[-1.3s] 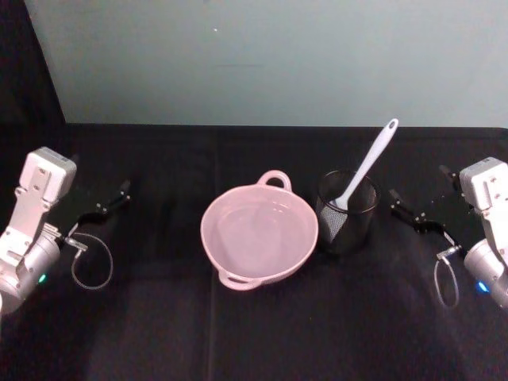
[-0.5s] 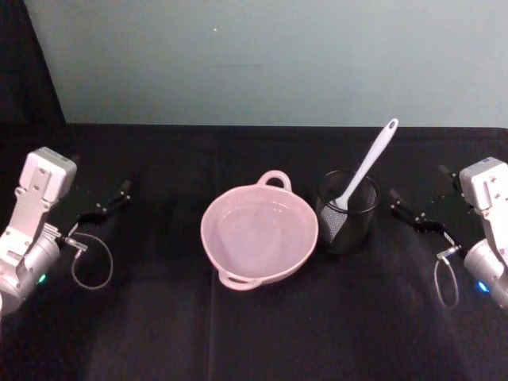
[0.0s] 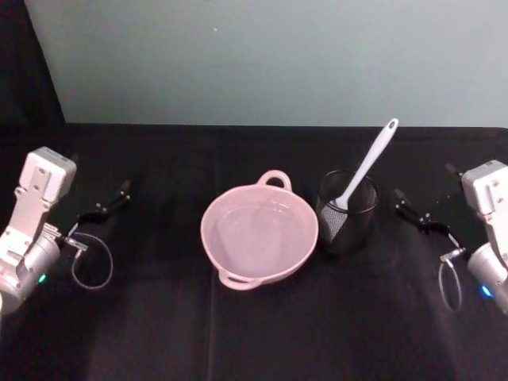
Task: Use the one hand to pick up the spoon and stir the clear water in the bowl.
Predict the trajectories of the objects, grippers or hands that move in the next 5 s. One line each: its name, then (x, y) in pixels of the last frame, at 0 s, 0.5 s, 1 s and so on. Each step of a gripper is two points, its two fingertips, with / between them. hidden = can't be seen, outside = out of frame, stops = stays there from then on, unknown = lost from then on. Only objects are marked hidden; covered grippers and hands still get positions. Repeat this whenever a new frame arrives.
white spatula spoon: (356, 183) (356, 183) (356, 183) (356, 183) (355, 183) (355, 183) (358, 170) (361, 152) (362, 130) (362, 125) (325, 132)
robot's right gripper: (399, 194)/(448, 170) (391, 180)/(439, 163) (360, 154)/(401, 147) (362, 134)/(396, 139) (366, 128)/(387, 135) (371, 131)/(379, 133) (373, 117)/(378, 117) (358, 91)/(364, 89) (355, 66)/(361, 62) (355, 67)/(361, 64) (320, 71)/(326, 67)

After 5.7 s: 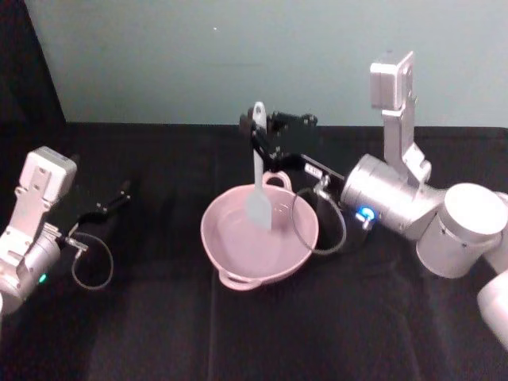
white spatula spoon: (259, 172) (245, 202) (257, 187) (269, 171) (269, 192) (265, 192) (261, 178) (261, 170) (273, 187) (248, 197) (245, 180)
robot's right gripper: (242, 124)/(247, 120) (226, 159)/(231, 154) (219, 139)/(224, 134) (256, 127)/(261, 123) (264, 150)/(269, 145) (225, 158)/(230, 153) (217, 134)/(222, 130) (255, 123)/(260, 119) (264, 142)/(269, 138) (223, 156)/(227, 152) (216, 136)/(221, 132)

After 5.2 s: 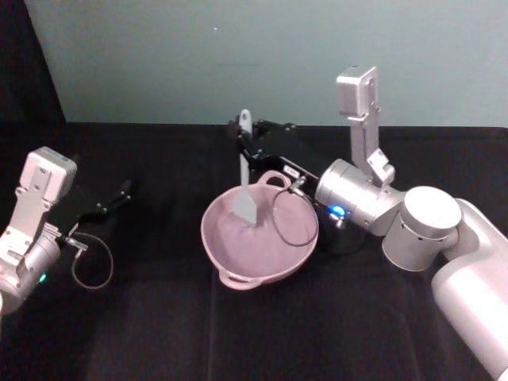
white spatula spoon: (245, 173) (283, 175) (278, 195) (237, 199) (242, 180) (271, 179) (266, 199) (239, 202) (236, 183) (260, 174) (256, 190)
robot's right gripper: (232, 127)/(237, 124) (271, 129)/(276, 125) (265, 149)/(270, 145) (222, 154)/(226, 150) (228, 132)/(233, 128) (263, 134)/(268, 130) (252, 157)/(257, 153) (218, 159)/(223, 154) (221, 134)/(226, 130) (258, 125)/(263, 122) (266, 144)/(271, 140)

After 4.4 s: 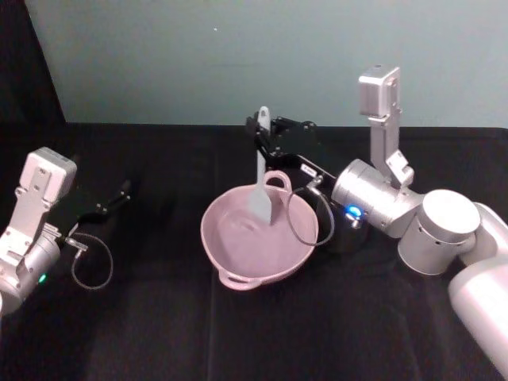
white spatula spoon: (261, 171) (257, 187) (248, 197) (231, 184) (259, 171) (266, 189) (247, 196) (246, 184) (263, 166) (271, 137) (279, 119)
robot's right gripper: (249, 124)/(254, 120) (268, 141)/(273, 137) (230, 156)/(235, 151) (212, 136)/(217, 132) (249, 122)/(254, 119) (258, 144)/(264, 140) (227, 155)/(233, 150) (225, 140)/(230, 136) (250, 116)/(255, 112) (259, 83)/(266, 79) (263, 61)/(270, 57)

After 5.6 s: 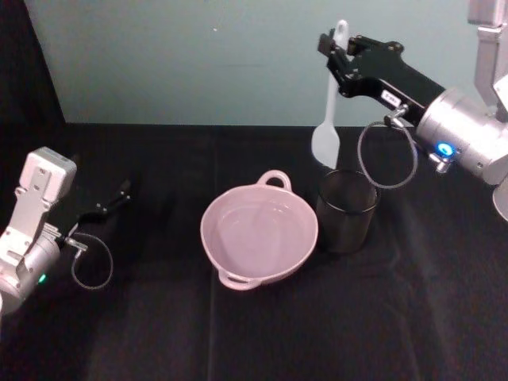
white spatula spoon: (331, 102) (349, 138) (342, 169) (346, 180) (350, 182) (352, 182) (354, 183) (357, 184) stops
robot's right gripper: (324, 44)/(331, 40) (347, 82)/(353, 79) (343, 118)/(349, 117) (351, 130)/(356, 129) (360, 130)/(365, 129) (365, 125)/(370, 125) (367, 130)/(371, 131) (364, 140)/(377, 143) (370, 180)/(394, 188) (394, 190)/(431, 191) (389, 174)/(435, 163)

